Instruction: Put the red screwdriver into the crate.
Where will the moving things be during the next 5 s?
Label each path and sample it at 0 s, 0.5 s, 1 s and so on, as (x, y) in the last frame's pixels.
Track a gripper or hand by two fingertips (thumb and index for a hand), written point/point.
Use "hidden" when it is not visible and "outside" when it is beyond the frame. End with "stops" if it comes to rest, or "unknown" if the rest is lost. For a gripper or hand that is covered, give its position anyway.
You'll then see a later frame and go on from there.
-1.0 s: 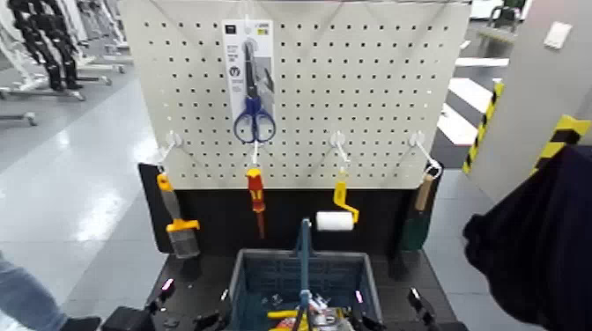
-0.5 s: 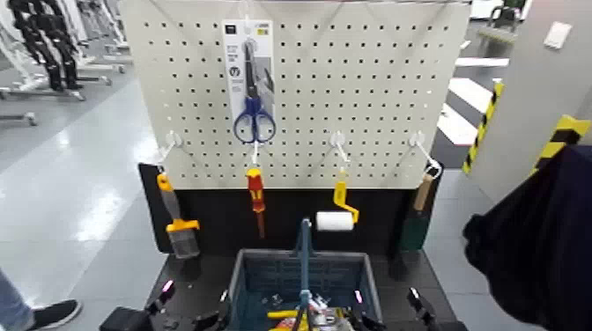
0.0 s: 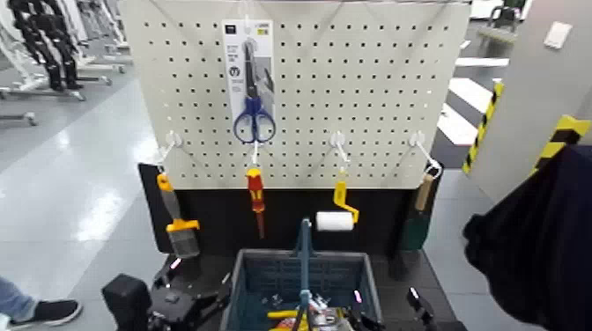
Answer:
red screwdriver: (257, 200) (257, 200) (257, 200) (257, 200) (257, 200) (258, 200) (260, 201) (261, 202) (262, 199) (264, 202) (264, 212)
human hand: outside outside outside outside outside outside outside outside (9, 175)/(22, 180) (16, 175)/(28, 181) (21, 176)/(33, 181)
robot's left gripper: (180, 268)/(229, 281) (187, 237)/(230, 254) (201, 206)/(239, 225) (220, 190)/(254, 211) (234, 181)/(265, 203) (244, 178)/(273, 199) (262, 180)/(277, 191) (269, 185)/(272, 188) (270, 181)/(273, 184) (273, 184)/(276, 186) (272, 194)/(276, 196)

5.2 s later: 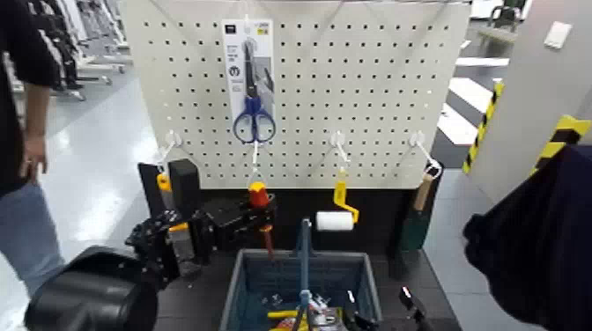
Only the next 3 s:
red screwdriver: (264, 217) (269, 233) (277, 256) (278, 276) (281, 307) (281, 304) (280, 301)
human hand: (22, 176)/(33, 181) (20, 176)/(32, 182) (18, 176)/(30, 182) (20, 175)/(31, 180) (10, 177)/(22, 182) outside outside
robot's left gripper: (273, 200)/(277, 202) (278, 214)/(281, 216) (283, 237)/(287, 239) (283, 255)/(290, 257) (268, 253)/(293, 259) (255, 234)/(286, 246) (213, 229)/(256, 243)

